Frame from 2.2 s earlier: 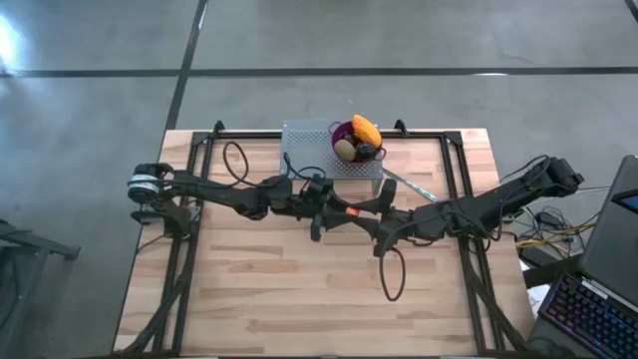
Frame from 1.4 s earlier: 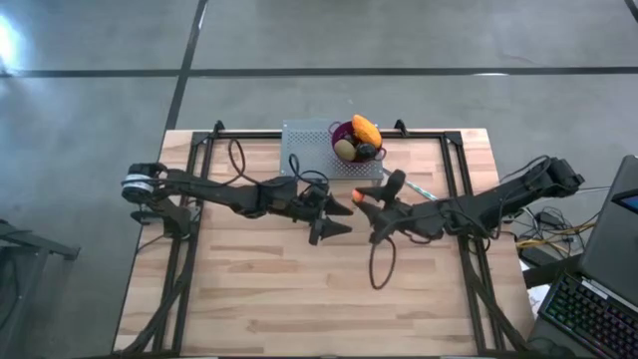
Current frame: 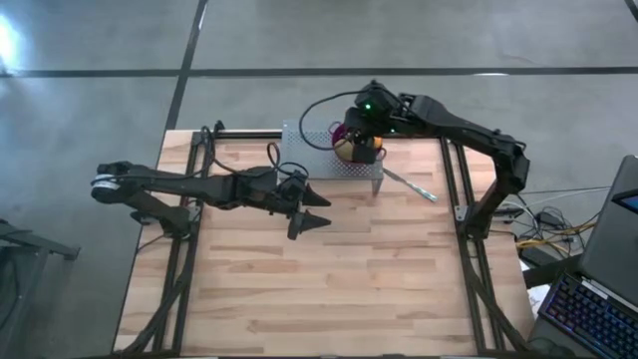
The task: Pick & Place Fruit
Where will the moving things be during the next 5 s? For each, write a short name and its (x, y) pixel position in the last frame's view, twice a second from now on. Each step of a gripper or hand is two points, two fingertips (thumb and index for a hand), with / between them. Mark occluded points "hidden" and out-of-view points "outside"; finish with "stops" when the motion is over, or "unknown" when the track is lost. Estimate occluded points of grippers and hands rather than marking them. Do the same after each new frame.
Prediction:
robot's right gripper: (350, 136)/(352, 126) (384, 140)/(386, 129) (419, 172)/(424, 161) (420, 190)/(426, 179) (421, 188)/(431, 178) (423, 199)/(432, 188) (433, 204)/(444, 196) (429, 185)/(445, 182) (424, 191)/(438, 186) (423, 199)/(436, 190) (424, 204)/(434, 196)

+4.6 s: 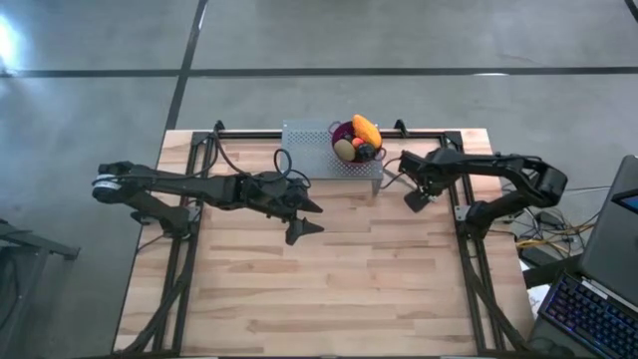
table knife with blue patterned handle: (409, 184) (409, 184) (409, 184) (408, 183) (408, 179) (410, 170) (419, 152) (426, 138) (423, 145) (406, 169) (380, 197)
robot's left gripper: (321, 211)/(323, 229) (321, 211)/(323, 229) (321, 211)/(323, 229) (321, 211)/(323, 229) (321, 211)/(323, 229) (321, 211)/(323, 229) (321, 211)/(323, 229) (321, 211)/(323, 229) (328, 206)/(328, 226) (330, 201)/(327, 222) (335, 205)/(332, 228)
robot's right gripper: (423, 201)/(435, 192) (424, 206)/(433, 198) (424, 206)/(430, 200) (425, 205)/(429, 202) (427, 204)/(428, 203) (426, 201)/(428, 200) (428, 189)/(430, 189) (424, 173)/(426, 172) (416, 175)/(416, 173) (395, 199)/(394, 197) (369, 223)/(369, 220)

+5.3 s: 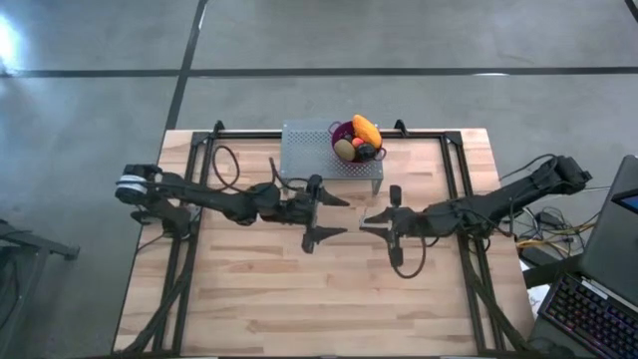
table knife with blue patterned handle: (363, 214) (363, 215) (362, 215) (363, 215) (341, 183) (314, 143) (300, 120) (303, 122) (306, 132) (308, 139) (309, 140)
robot's left gripper: (349, 204)/(347, 228) (364, 208)/(361, 234) (370, 213)/(367, 235) (368, 220)/(367, 228) (368, 221)/(367, 225) (336, 178)/(338, 181) (294, 143)/(297, 144) (296, 142)/(299, 142) (299, 153)/(302, 153) (300, 157)/(303, 157) (303, 159)/(306, 159)
robot's right gripper: (360, 228)/(360, 225) (359, 227)/(359, 224) (359, 225)/(359, 222) (359, 226)/(359, 222) (359, 227)/(360, 220) (378, 214)/(381, 198) (417, 177)/(426, 166) (426, 167)/(436, 157) (432, 165)/(443, 155) stops

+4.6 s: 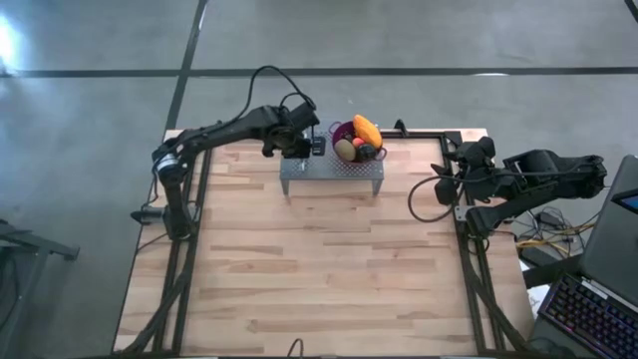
human hand: outside outside outside outside outside outside outside outside (95, 17)/(104, 28) (114, 73)/(122, 83) outside
robot's left gripper: (301, 159)/(304, 158) (303, 159)/(306, 159) (302, 160)/(308, 160) (280, 141)/(287, 143) (299, 182)/(300, 184) (274, 213)/(275, 213) (261, 213)/(261, 214) (252, 220)/(252, 220) stops
robot's right gripper: (432, 165)/(442, 155) (432, 166)/(442, 156) (431, 167)/(441, 157) (430, 167)/(440, 157) (400, 185)/(400, 184) (390, 210)/(390, 210) (389, 214)/(389, 214) (399, 214)/(399, 214) (405, 214)/(405, 214) stops

